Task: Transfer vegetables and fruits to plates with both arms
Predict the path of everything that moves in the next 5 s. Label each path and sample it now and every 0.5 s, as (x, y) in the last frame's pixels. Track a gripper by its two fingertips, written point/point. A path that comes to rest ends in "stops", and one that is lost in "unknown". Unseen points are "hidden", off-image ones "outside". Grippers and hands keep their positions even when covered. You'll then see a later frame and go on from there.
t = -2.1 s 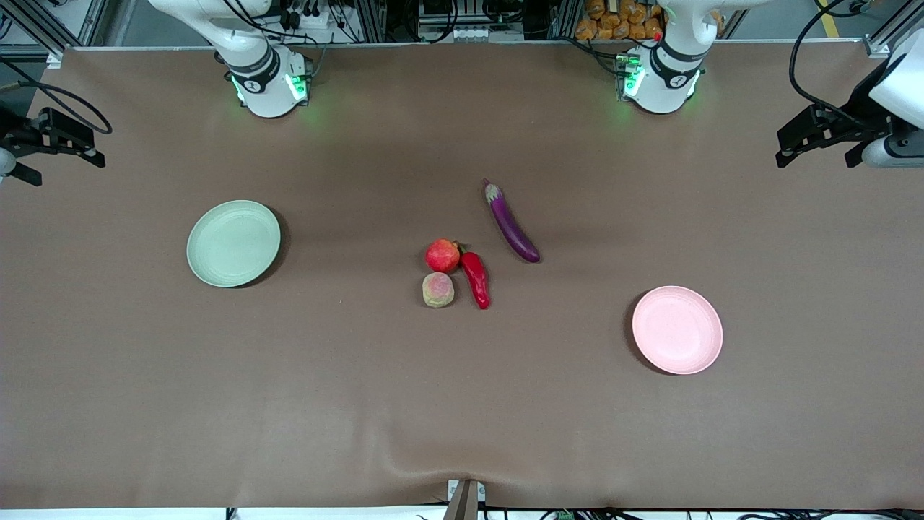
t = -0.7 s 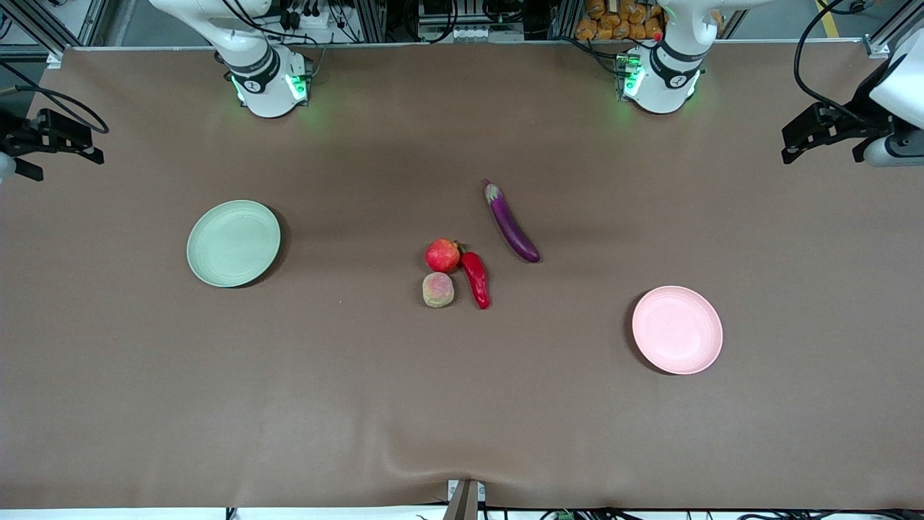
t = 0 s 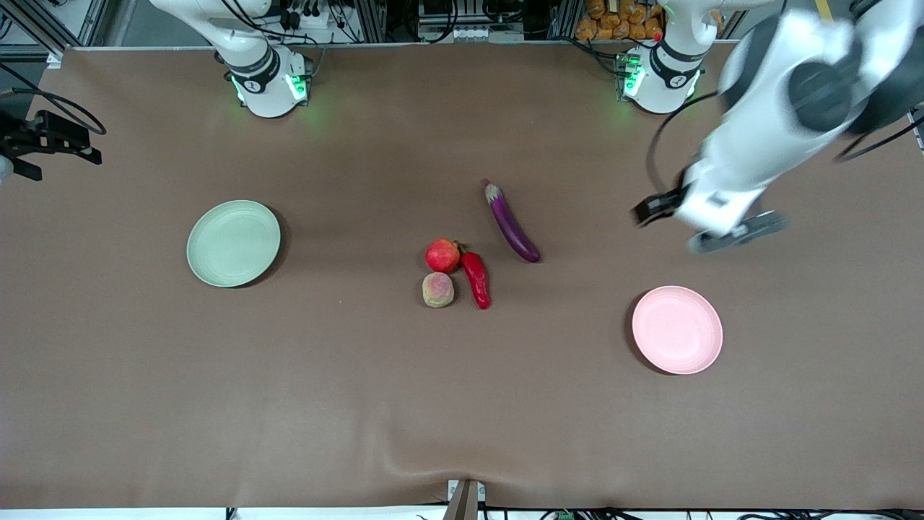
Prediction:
purple eggplant: (511, 224) (511, 224) (511, 224) (511, 224) (534, 240) (602, 267) (681, 288) (681, 295) (678, 301) (674, 306) (661, 313)
robot's left gripper: (639, 224)/(686, 210) (541, 250)/(577, 230) (503, 241)/(533, 218) (500, 240)/(526, 219) (516, 248)/(528, 239) (613, 294)/(627, 286) (680, 310)/(695, 303) (679, 318)/(694, 312) (676, 322)/(691, 316) (671, 326)/(696, 316) (638, 328)/(673, 313)
robot's right gripper: (45, 175)/(100, 160) (47, 174)/(102, 159) (48, 174)/(102, 159) (49, 174)/(103, 159) (89, 209)/(134, 196) (125, 224)/(168, 210) (230, 244)/(273, 247) (331, 243)/(369, 258) (402, 267)/(432, 291) (419, 278)/(447, 300) (428, 275)/(457, 296)

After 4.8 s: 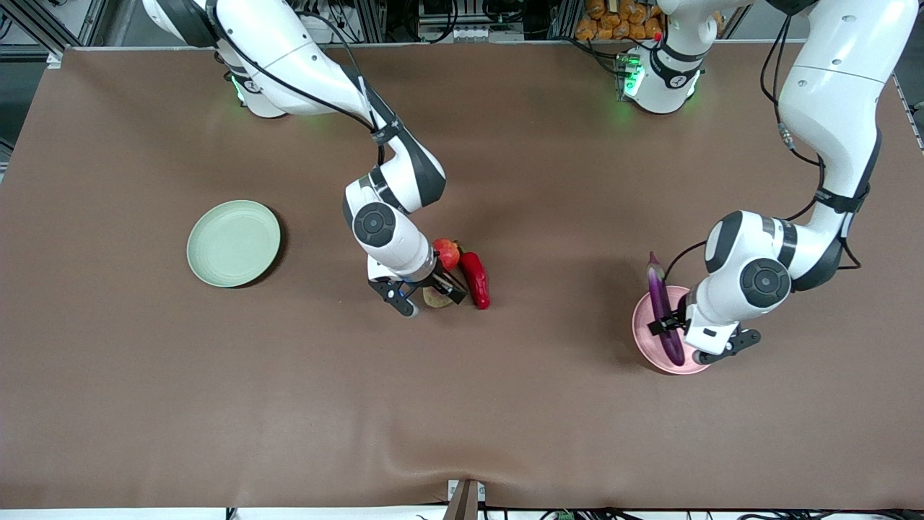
pink and green peach: (437, 290) (439, 293) (437, 293) (373, 283) (301, 273) (226, 270) (230, 263) (242, 254) (250, 248) hidden hidden
robot's left gripper: (655, 329)/(690, 313) (614, 321)/(648, 304) (590, 312)/(623, 294) (572, 305)/(606, 286) (563, 302)/(597, 283) (562, 301)/(596, 283) (560, 307)/(595, 288) (564, 305)/(600, 287) (500, 285)/(533, 266) (474, 288)/(503, 269) (466, 287)/(487, 273)
robot's right gripper: (429, 275)/(457, 297) (429, 280)/(454, 295) (426, 281)/(450, 296) (366, 280)/(389, 299) (276, 262)/(304, 275) (210, 262)/(238, 269) (214, 258)/(239, 263) (217, 250)/(245, 256) (238, 250)/(270, 262) (296, 249)/(328, 267) (305, 253)/(336, 273)

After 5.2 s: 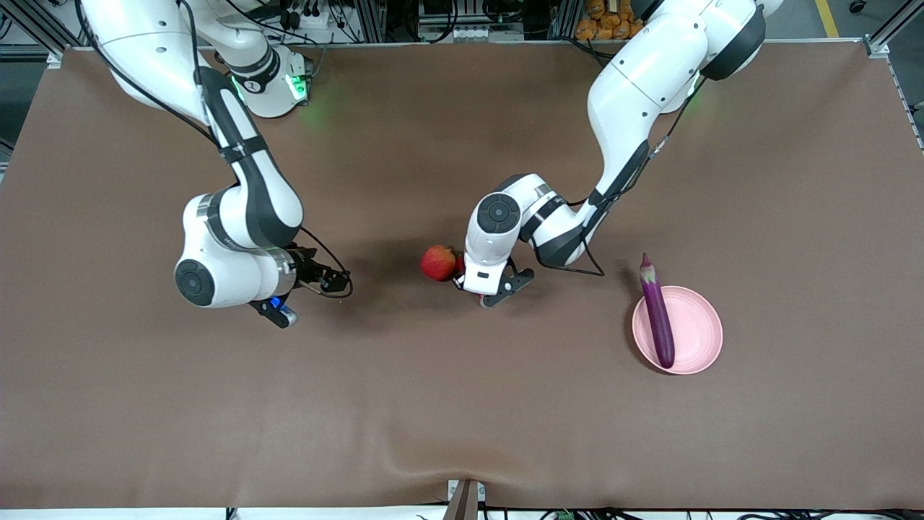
red pomegranate: (439, 263) (431, 265) (433, 270) (441, 269) (444, 267) (442, 270) (442, 269) (434, 267) (386, 260) (321, 251) (280, 247)
red chili pepper: (475, 277) (569, 295) (670, 314) (715, 324) (709, 330) (693, 335) stops
robot's left gripper: (469, 286)/(481, 277) (552, 310)/(562, 302) (669, 323)/(682, 316) (718, 330)/(732, 327) (708, 341)/(737, 335) (746, 346)/(797, 337) (764, 296)/(822, 287) (762, 226)/(823, 220) (778, 187)/(838, 183) (775, 173)/(836, 169) (778, 168)/(838, 163)
robot's right gripper: (315, 253)/(346, 274) (334, 254)/(363, 278) (357, 251)/(385, 276) (409, 222)/(436, 249) (434, 239)/(458, 267) (437, 243)/(460, 271) (436, 252)/(458, 279) (435, 256)/(456, 277) (386, 242)/(410, 264) (305, 236)/(336, 253) (268, 235)/(301, 246)

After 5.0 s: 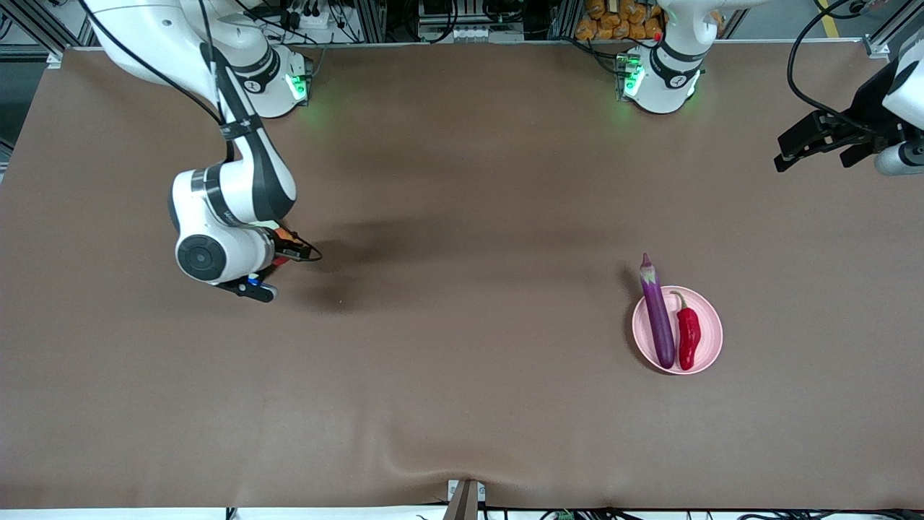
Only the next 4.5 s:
red pomegranate: (277, 247) (261, 242) (244, 241) (228, 241) (217, 243) (217, 248) (212, 255) (207, 261) stops
robot's left gripper: (779, 168)/(839, 163) (784, 166)/(844, 161) (785, 163)/(845, 157) (785, 162)/(845, 157) (784, 160)/(845, 154) (786, 158)/(847, 152) (795, 156)/(858, 149) (795, 155)/(858, 148) (796, 151)/(859, 144) (787, 135)/(850, 128)
robot's right gripper: (267, 235)/(300, 246) (250, 231)/(282, 240) (245, 230)/(277, 237) (241, 223)/(273, 231) (188, 235)/(219, 241) (196, 234)/(230, 240) (176, 232)/(217, 236) (141, 239)/(191, 238) (86, 194)/(143, 190) (54, 153)/(116, 150)

